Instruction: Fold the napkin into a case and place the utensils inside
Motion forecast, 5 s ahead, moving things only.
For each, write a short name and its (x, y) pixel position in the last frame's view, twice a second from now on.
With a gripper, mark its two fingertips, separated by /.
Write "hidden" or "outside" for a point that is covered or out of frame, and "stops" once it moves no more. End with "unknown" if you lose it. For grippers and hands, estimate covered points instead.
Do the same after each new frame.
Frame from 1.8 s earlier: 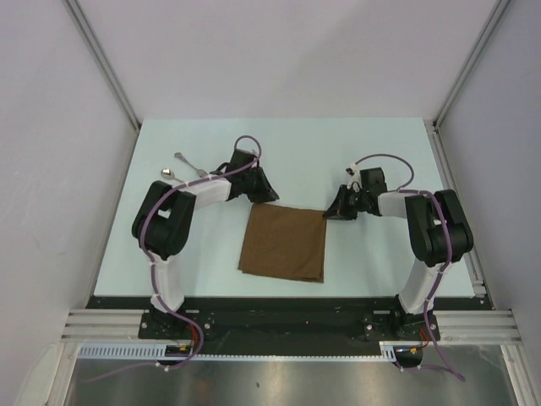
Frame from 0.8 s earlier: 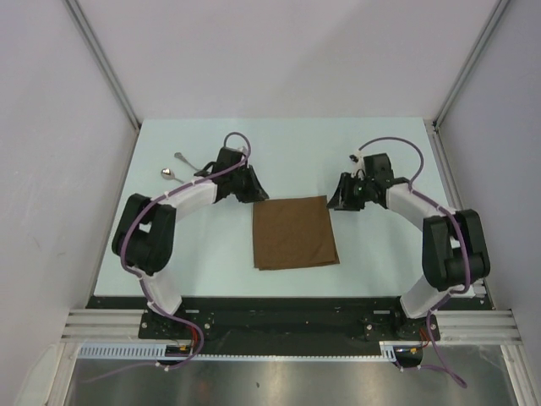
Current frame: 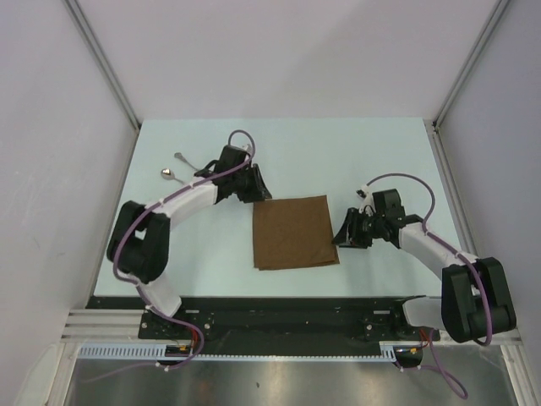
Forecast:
brown napkin: (294, 233) (294, 233) (294, 233) (296, 233) (297, 233) (297, 233) (297, 233) (299, 233) (303, 233) (307, 233) (310, 233)
robot's left gripper: (264, 198)/(270, 196) (261, 205)/(267, 203) (260, 206)/(266, 204) (252, 206)/(262, 202) (240, 203)/(249, 199) (205, 195)/(215, 187) (205, 199)/(215, 191) (216, 206)/(229, 197) (248, 212)/(261, 203) (259, 213)/(273, 205) (262, 213)/(276, 205)
robot's right gripper: (332, 243)/(338, 245) (330, 256)/(333, 257) (333, 259)/(333, 259) (338, 257)/(341, 258) (299, 226)/(318, 224) (250, 235)/(269, 232) (258, 238)/(267, 237) (265, 238)/(265, 238) (276, 237)/(276, 237) (285, 231)/(285, 231) (293, 232)/(293, 232)

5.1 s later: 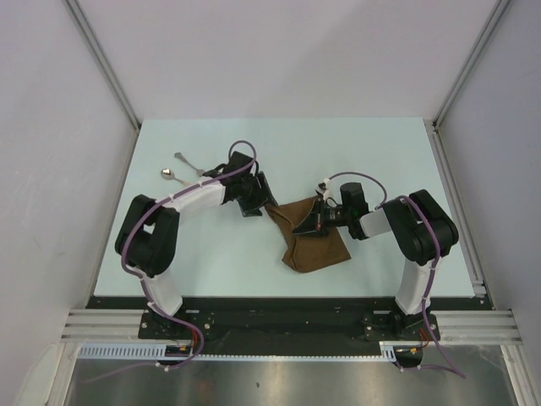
robot's left gripper: (263, 214)/(277, 206) (276, 207)/(287, 201) (283, 206)/(295, 199) (285, 208)/(297, 200) (287, 207)/(299, 200) (287, 209)/(299, 202) (287, 209)/(299, 202) (287, 208)/(299, 201) (288, 209)/(301, 202) (288, 205)/(301, 198) (296, 197)/(311, 192)
robot's right gripper: (293, 232)/(293, 232) (300, 235)/(300, 235) (304, 235)/(305, 235) (308, 223)/(314, 226) (289, 236)/(297, 235) (276, 255)/(282, 253) (300, 257)/(304, 255) (307, 258)/(312, 257) (305, 254)/(313, 253) (305, 259)/(320, 261) (304, 256)/(314, 259)

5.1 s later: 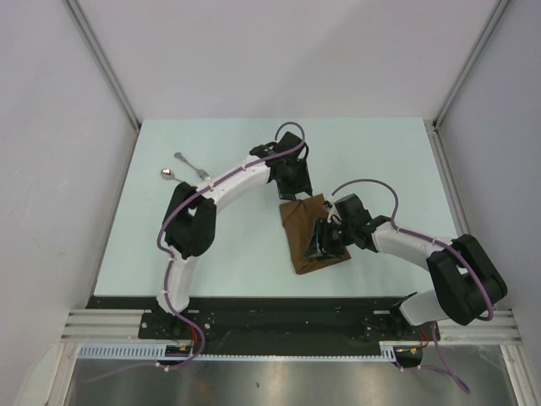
robot's left gripper: (296, 199)/(311, 195) (294, 202)/(308, 200) (301, 202)/(301, 202) (291, 198)/(291, 198) (291, 198)/(291, 198) (283, 189)/(293, 188) (295, 205)/(295, 205) (295, 205)/(295, 205) (302, 197)/(302, 197) (307, 207)/(307, 207) (307, 200)/(311, 198)
robot's right gripper: (304, 257)/(313, 259) (306, 261)/(311, 262) (312, 258)/(312, 258) (316, 255)/(316, 255) (318, 257)/(318, 257) (316, 256)/(318, 256) (311, 226)/(321, 226) (313, 260)/(314, 260) (301, 242)/(304, 242) (295, 270)/(296, 270) (291, 257)/(293, 257)

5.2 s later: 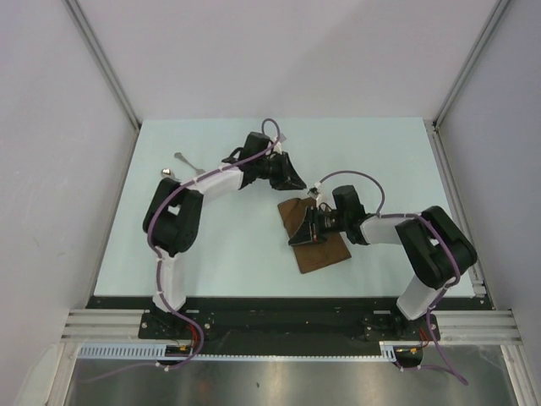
robot's left gripper: (303, 187)/(305, 187) (297, 204)/(297, 204) (295, 202)/(295, 201) (295, 212)/(295, 212) (293, 209)/(294, 209) (311, 201)/(320, 200) (310, 210)/(314, 209) (322, 237)/(333, 239) (315, 225)/(328, 227) (297, 219)/(307, 218) (338, 240)/(350, 245)
robot's right gripper: (289, 242)/(291, 243) (287, 236)/(287, 237) (289, 234)/(289, 234) (299, 264)/(299, 265) (311, 265)/(312, 266) (339, 219)/(352, 224) (334, 220)/(347, 223) (356, 222)/(370, 231) (331, 228)/(345, 232) (324, 207)/(339, 208) (381, 194)/(397, 205)

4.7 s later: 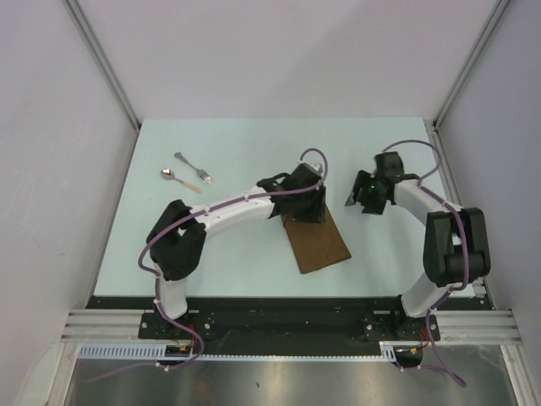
brown napkin: (314, 233) (314, 233) (314, 233) (314, 233) (313, 233) (307, 231) (300, 229) stops
robot's left gripper: (313, 221)/(325, 222) (345, 253)/(356, 260) (338, 253)/(348, 259) (346, 250)/(356, 256) (347, 254)/(350, 256) (330, 253)/(330, 253) (325, 249)/(325, 249) (323, 246)/(323, 246) (321, 245)/(321, 245) (319, 247)/(319, 247) (320, 249)/(320, 249)
robot's right gripper: (347, 204)/(362, 210) (396, 190)/(412, 204) (392, 196)/(407, 210) (386, 197)/(401, 210) (383, 200)/(398, 212) (360, 208)/(372, 219) (332, 218)/(343, 227) (320, 222)/(329, 230) (314, 218)/(320, 225) (314, 207)/(319, 213) (319, 208)/(320, 208)

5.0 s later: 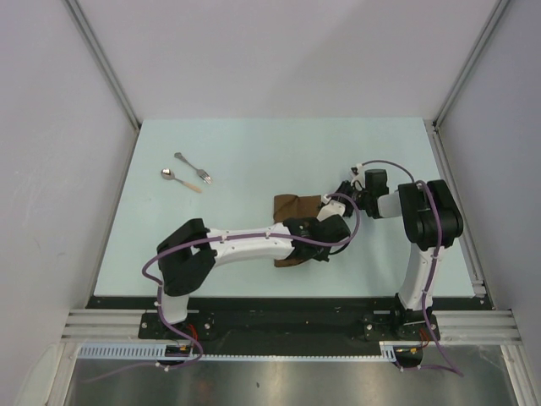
brown napkin: (298, 229) (295, 228) (292, 228) (286, 227) (280, 228) (276, 229) (273, 229) (271, 228) (271, 228) (274, 230) (274, 231)
robot's left gripper: (320, 249)/(320, 249) (318, 251)/(318, 251) (305, 248)/(305, 248) (295, 249)/(295, 249) (287, 250)/(287, 250) (279, 253)/(279, 253) (273, 255)/(275, 256) (250, 238)/(259, 237) (258, 230)/(260, 229) stops
robot's right gripper: (319, 208)/(320, 208) (323, 208)/(323, 208) (317, 203)/(317, 203) (306, 200)/(306, 200) (290, 197)/(290, 197) (278, 201)/(278, 201) (273, 203)/(273, 203) (271, 200)/(271, 200) (270, 201)/(270, 201) (266, 209)/(266, 209) (262, 208)/(262, 208)

